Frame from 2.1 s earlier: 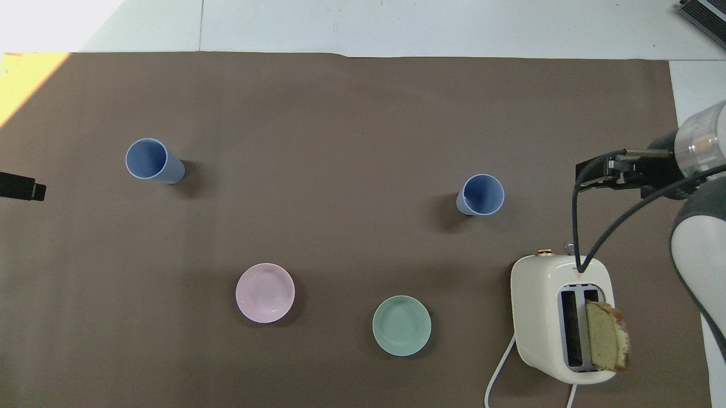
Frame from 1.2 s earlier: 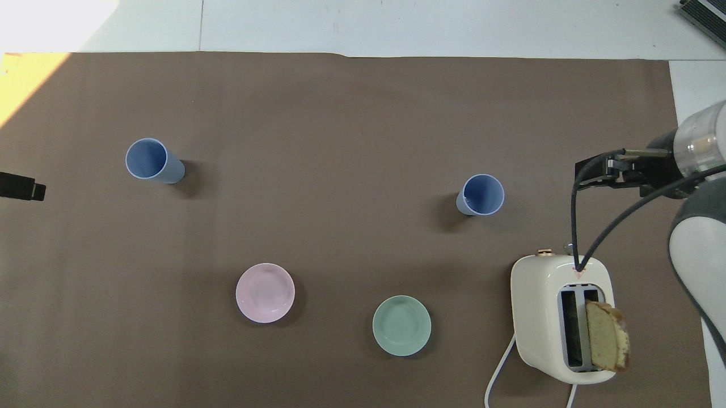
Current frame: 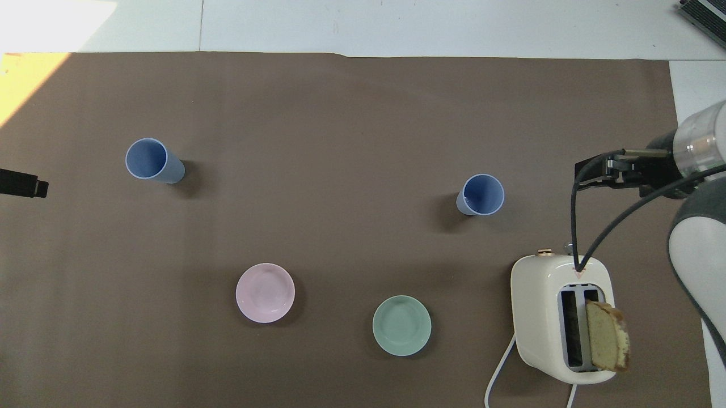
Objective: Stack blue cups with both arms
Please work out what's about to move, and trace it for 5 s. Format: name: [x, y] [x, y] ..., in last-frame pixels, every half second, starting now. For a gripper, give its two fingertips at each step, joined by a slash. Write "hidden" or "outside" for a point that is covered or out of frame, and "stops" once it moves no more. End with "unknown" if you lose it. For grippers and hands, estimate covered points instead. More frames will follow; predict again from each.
blue cup: [154, 161] [154, 161] [154, 161] [154, 161] [154, 161] [154, 161] [155, 161] [155, 161] [159, 166] [178, 166] [253, 173]
robot's left gripper: [37, 188]/outside [54, 175]/outside [76, 161]/[20, 156] [98, 156]/[47, 151] [130, 154]/[83, 149] [137, 156]/[91, 151] [146, 151]/[103, 149] [148, 165]/[116, 162] [137, 164]/[135, 164] [155, 163]/[153, 162] [237, 172]/[235, 172]

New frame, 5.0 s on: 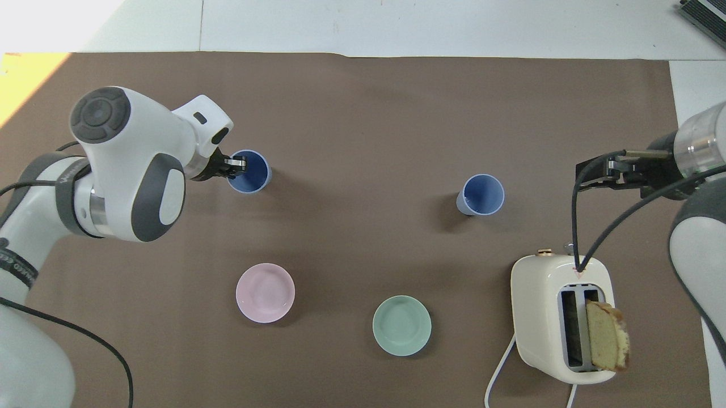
blue cup: [248, 172] [303, 186] [326, 192] stops
blue cup: [481, 195] [481, 195] [481, 195] [481, 195] [481, 195] [481, 195] [481, 194] [476, 189] [444, 174] [391, 162] [341, 162]
robot's left gripper: [232, 171]/[230, 171] [306, 195]/[304, 196] [318, 193]/[300, 202] [301, 183]/[258, 195] [187, 175]/[137, 175] [89, 165]/[31, 165] [51, 177]/outside [47, 180]/outside [53, 182]/outside stops
robot's right gripper: [641, 191]/[580, 185] [641, 191]/[580, 185] [641, 191]/[580, 184] [621, 181]/[564, 175] [570, 179]/[522, 175] [529, 178]/[486, 175] [520, 197]/[484, 194] [498, 190]/[494, 190] [476, 175]/[473, 175] [405, 165]/[403, 165] [360, 170]/[357, 170]

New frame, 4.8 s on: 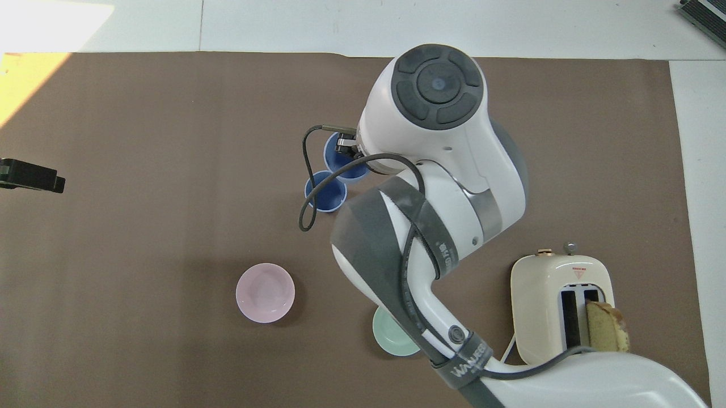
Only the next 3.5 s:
blue cup: [348, 156] [326, 173] [318, 182] [323, 187] stops
robot's right gripper: [374, 163]/[372, 162] [347, 180]/[345, 180] [342, 185]/[340, 185] [351, 184]/[333, 180] [390, 172]/[341, 161] [504, 155]/[445, 142] [619, 154]/[553, 150] [625, 148]/[565, 145]

